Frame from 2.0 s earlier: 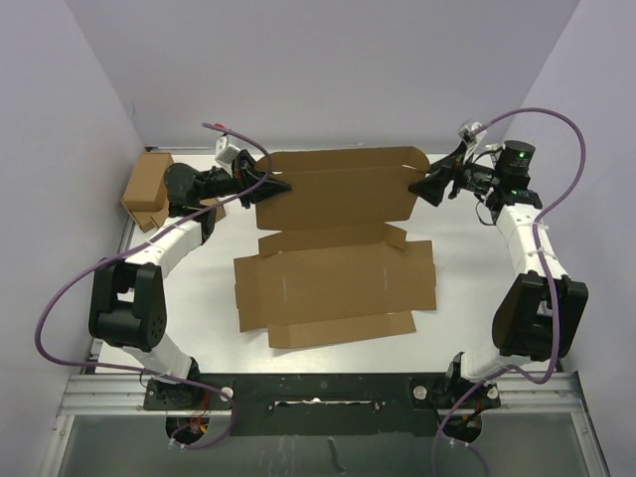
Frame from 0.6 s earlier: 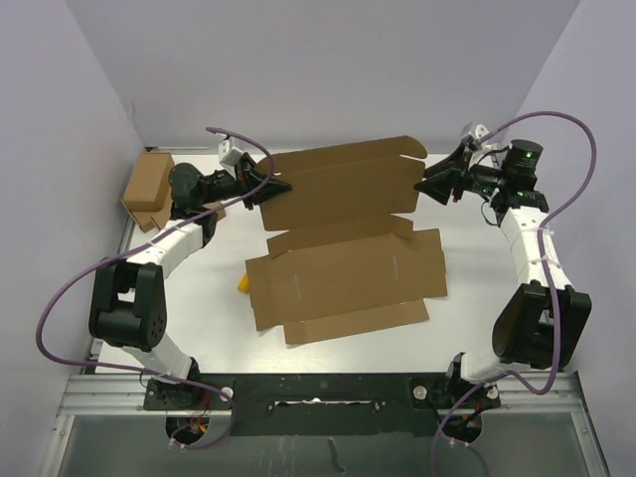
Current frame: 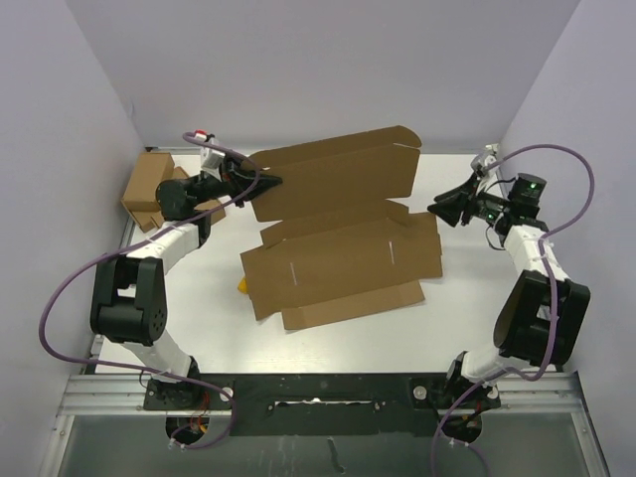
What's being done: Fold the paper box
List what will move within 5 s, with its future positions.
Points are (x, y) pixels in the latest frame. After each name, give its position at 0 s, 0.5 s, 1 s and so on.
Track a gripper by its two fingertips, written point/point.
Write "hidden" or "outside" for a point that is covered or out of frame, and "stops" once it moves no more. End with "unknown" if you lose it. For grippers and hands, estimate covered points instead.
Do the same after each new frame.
brown cardboard box blank: (339, 228) (339, 229) (339, 235) (338, 240) (338, 241) (339, 238) (341, 232) (342, 231) stops
robot's left gripper: (281, 177)/(281, 179) (281, 179)/(282, 181) (289, 183)/(290, 185) (291, 188)/(291, 189) (290, 189)/(290, 191) (288, 184)/(288, 186) (284, 179)/(284, 181) (282, 179)/(282, 181) (283, 181)/(283, 182) (283, 180)/(283, 182) (289, 182)/(289, 184)
robot's right gripper: (428, 205)/(434, 198) (406, 207)/(408, 204) (385, 215)/(386, 214) (375, 223)/(376, 222) (375, 228)/(378, 225) (403, 220)/(409, 215) (436, 206)/(444, 191) (413, 220)/(416, 206) (398, 236)/(402, 220) (396, 225)/(399, 209) (390, 224)/(392, 210)

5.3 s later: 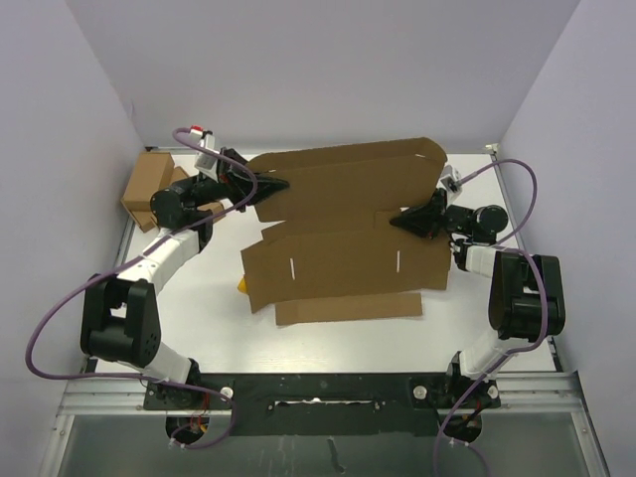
brown cardboard box blank: (347, 229) (340, 223) (335, 222) (333, 222) (331, 231) (327, 227) stops
robot's left gripper: (289, 181)/(289, 183) (279, 175)/(279, 176) (275, 175)/(276, 177) (281, 174)/(282, 176) (283, 179)/(285, 181) stops
robot's right gripper: (391, 219)/(391, 218) (399, 227)/(401, 209) (433, 213)/(436, 200) (421, 184)/(437, 173) (419, 266)/(432, 257) (410, 277)/(423, 267) (406, 276)/(418, 267) (404, 274)/(412, 268) (399, 263)/(403, 259) (383, 278)/(388, 270) (381, 282)/(387, 277)

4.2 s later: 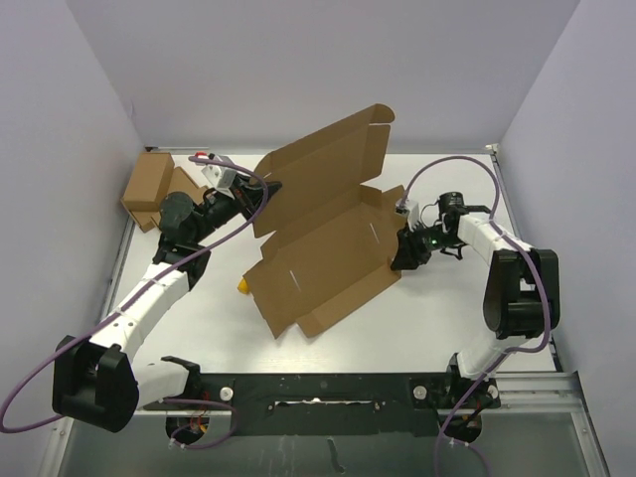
brown cardboard box blank: (326, 223) (326, 223) (327, 223) (329, 223) (332, 223) (332, 216) (329, 202) (335, 183) (348, 165) (351, 158) (348, 158)
robot's left gripper: (280, 181)/(281, 182) (280, 181)/(281, 183) (280, 181)/(282, 183) (280, 183)/(282, 184) (281, 184)/(282, 186) (282, 185)/(283, 187) (275, 178)/(276, 179) (287, 162)/(288, 163) (298, 158)/(300, 158) (315, 162)/(316, 162) (314, 167)/(315, 167)
robot's right gripper: (391, 268)/(395, 263) (381, 281)/(387, 274) (381, 282)/(388, 276) (408, 251)/(418, 236) (413, 227)/(432, 204) (413, 228)/(429, 209) (418, 223)/(432, 206) (368, 218)/(375, 208) (359, 183)/(366, 189) (360, 176)/(364, 185) (366, 179)/(367, 183)

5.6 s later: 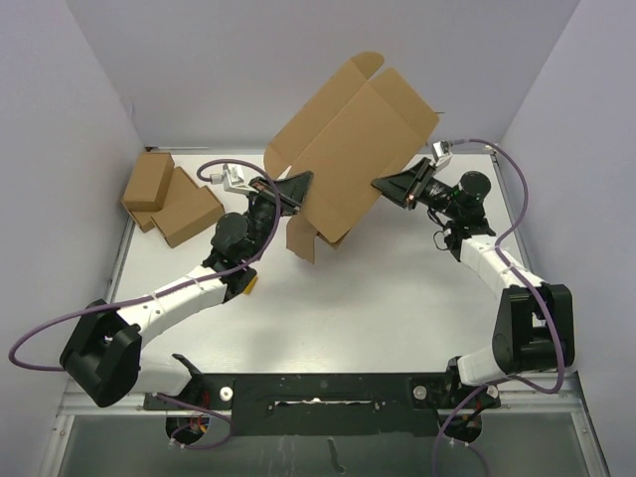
brown cardboard box blank: (349, 156) (354, 168) (348, 171) (321, 159) (333, 168) (324, 208) (331, 229) (330, 228) (331, 219) (331, 207) (331, 214)
robot's left gripper: (310, 172)/(310, 171) (314, 176)/(315, 175) (309, 182)/(310, 181) (281, 160)/(282, 159) (266, 145)/(267, 145) (265, 175)/(266, 175) (269, 182)/(270, 182) (269, 183)/(270, 183) (269, 183)/(269, 184) (273, 174)/(274, 175) (281, 181)/(282, 182)
robot's right gripper: (372, 182)/(373, 184) (389, 180)/(390, 187) (390, 183)/(390, 186) (400, 194)/(407, 188) (432, 204)/(446, 190) (433, 214)/(451, 200) (412, 222)/(428, 206) (411, 236)/(422, 228) (413, 228)/(414, 228) (411, 220)/(412, 219) (409, 223)/(410, 221)

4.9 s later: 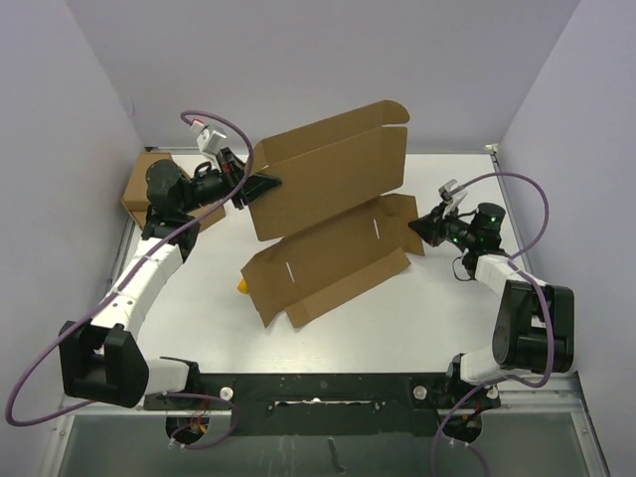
brown cardboard box blank: (331, 213) (331, 218) (336, 238) (343, 256) (342, 257) (341, 257) (341, 259) (341, 259) (341, 249) (340, 235) (340, 220)
robot's left gripper: (281, 179)/(281, 180) (283, 190)/(284, 191) (289, 194)/(289, 195) (293, 202)/(293, 203) (293, 203)/(293, 204) (293, 203)/(293, 204) (293, 204)/(293, 205) (293, 203)/(293, 204) (291, 180)/(292, 182) (293, 170)/(293, 172) (293, 194)/(294, 195)
robot's right gripper: (410, 223)/(411, 222) (404, 228)/(406, 226) (404, 232)/(408, 228) (406, 231)/(411, 225) (422, 235)/(433, 219) (414, 249)/(420, 241) (414, 248)/(418, 244) (417, 250)/(418, 249) (421, 222)/(421, 221) (412, 202)/(414, 201) (413, 204)/(414, 203)

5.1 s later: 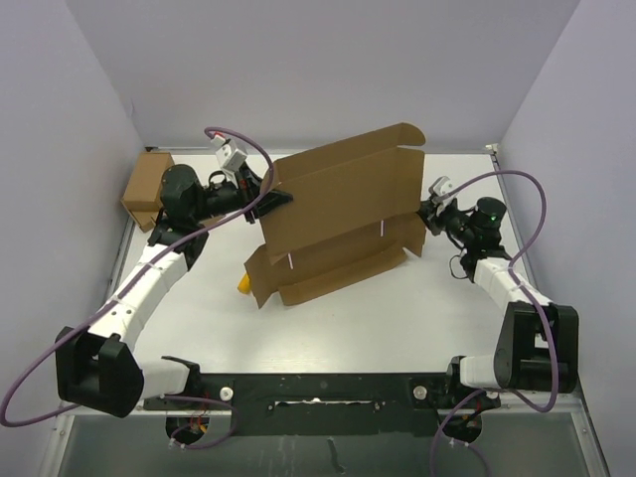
brown cardboard box blank: (340, 218) (338, 218) (337, 219) (339, 221) (341, 222) (342, 223) (343, 224) (340, 227) (337, 230) stops
robot's left gripper: (292, 195)/(293, 196) (291, 194)/(292, 196) (292, 198)/(292, 199) (293, 201)/(294, 203) (294, 203)/(294, 204) (294, 203)/(294, 204) (294, 203)/(294, 204) (294, 204)/(295, 205) (294, 206)/(294, 207) (294, 208)/(294, 210) (293, 216)/(294, 218)
robot's right gripper: (412, 205)/(414, 204) (405, 213)/(407, 211) (399, 223)/(402, 220) (409, 239)/(419, 219) (437, 227)/(450, 199) (438, 212)/(459, 194) (417, 223)/(422, 213) (407, 242)/(410, 227) (402, 258)/(405, 242) (392, 257)/(397, 243) (387, 257)/(394, 242)

